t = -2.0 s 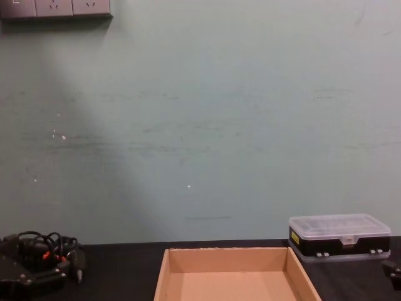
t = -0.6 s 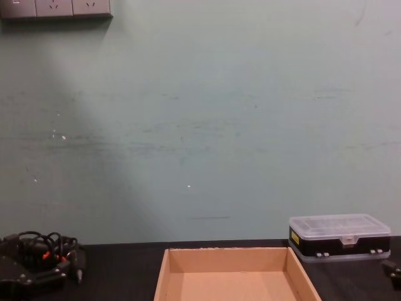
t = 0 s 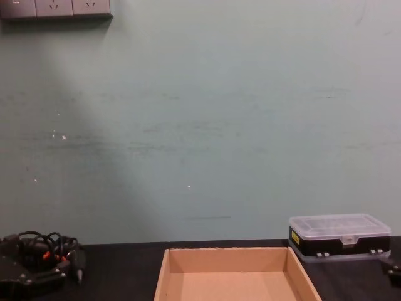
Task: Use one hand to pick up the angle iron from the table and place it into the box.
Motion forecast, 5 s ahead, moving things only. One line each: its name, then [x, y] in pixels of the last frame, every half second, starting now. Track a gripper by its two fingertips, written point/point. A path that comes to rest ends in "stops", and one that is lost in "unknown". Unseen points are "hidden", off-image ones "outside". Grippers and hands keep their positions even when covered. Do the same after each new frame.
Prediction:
right gripper: [383, 265]/[400, 240] [381, 276]/[400, 250] outside outside outside outside outside outside outside outside [265, 208]/[285, 199]

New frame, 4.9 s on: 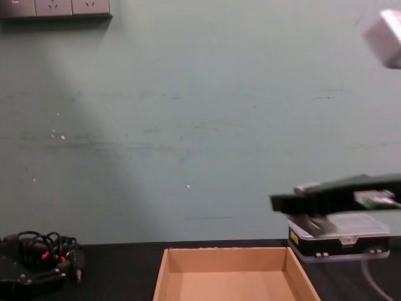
silver angle bracket: [311, 211] [263, 230] [240, 257] [236, 277] [236, 282] stops
right gripper: [273, 203]/[294, 195] [231, 226]/[248, 217] [212, 256]/[226, 245] [208, 271]/[226, 256] [206, 257]/[232, 240] [204, 233]/[238, 215] [218, 230]/[255, 208] [275, 271]/[310, 258] outside outside outside

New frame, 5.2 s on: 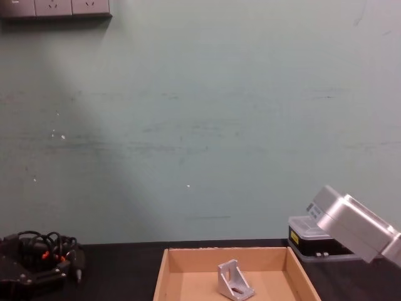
silver angle bracket: hidden hidden hidden hidden [255, 262] [256, 277] [257, 292] [258, 296] stops
right gripper: outside outside outside outside [231, 259]/[244, 240] [234, 276]/[249, 257] [237, 294]/[253, 275] [235, 296]/[254, 274] [231, 295]/[253, 269] [228, 293]/[253, 264] outside

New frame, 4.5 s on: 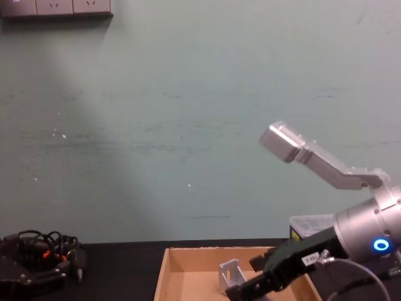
right gripper: [228, 293]/[253, 264] outside outside outside outside outside outside outside outside outside [204, 230]/[212, 223]

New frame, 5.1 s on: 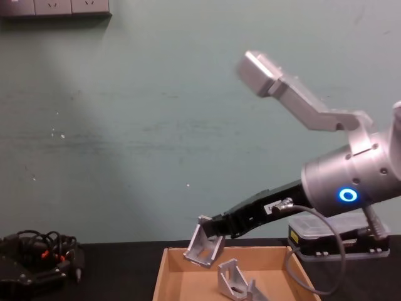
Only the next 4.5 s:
silver angle bracket: [206, 243] [206, 260] [207, 277] [210, 287] [214, 295] stops
right gripper: [204, 230]/[212, 223] [204, 246]/[211, 240] [203, 263]/[211, 256] [201, 272]/[213, 261] [197, 279]/[215, 262] [189, 278]/[219, 255] [236, 213]/[273, 191] [283, 250]/[326, 223] [288, 256]/[331, 227] [288, 255]/[331, 227]

